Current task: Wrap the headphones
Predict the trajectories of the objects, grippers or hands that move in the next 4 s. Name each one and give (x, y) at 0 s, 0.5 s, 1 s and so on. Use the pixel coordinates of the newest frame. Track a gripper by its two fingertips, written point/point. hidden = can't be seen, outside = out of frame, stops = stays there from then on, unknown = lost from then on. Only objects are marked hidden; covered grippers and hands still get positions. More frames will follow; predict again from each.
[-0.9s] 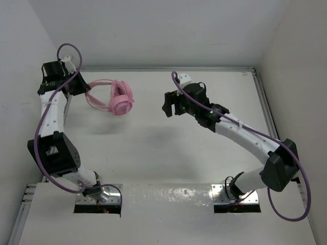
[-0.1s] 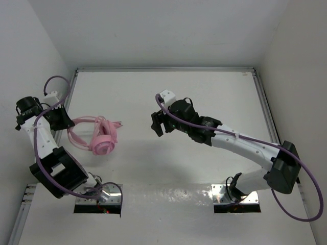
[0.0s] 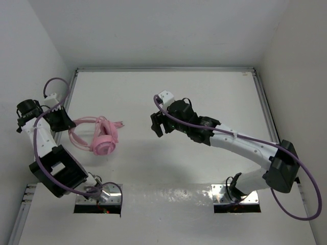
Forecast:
robot's left gripper: (74, 125)/(74, 125) (74, 128)/(75, 128) (75, 126)/(76, 126) (78, 129)/(78, 129) (75, 129)/(76, 129) (71, 133)/(72, 133) (63, 137)/(76, 130) (41, 121)/(58, 117) (40, 140)/(60, 138)
robot's right gripper: (153, 126)/(164, 117) (150, 129)/(159, 121) (123, 110)/(123, 110) (123, 117)/(123, 117) (112, 139)/(112, 139) (130, 145)/(130, 145) (134, 131)/(134, 131) (159, 113)/(171, 111) (203, 132)/(222, 132)

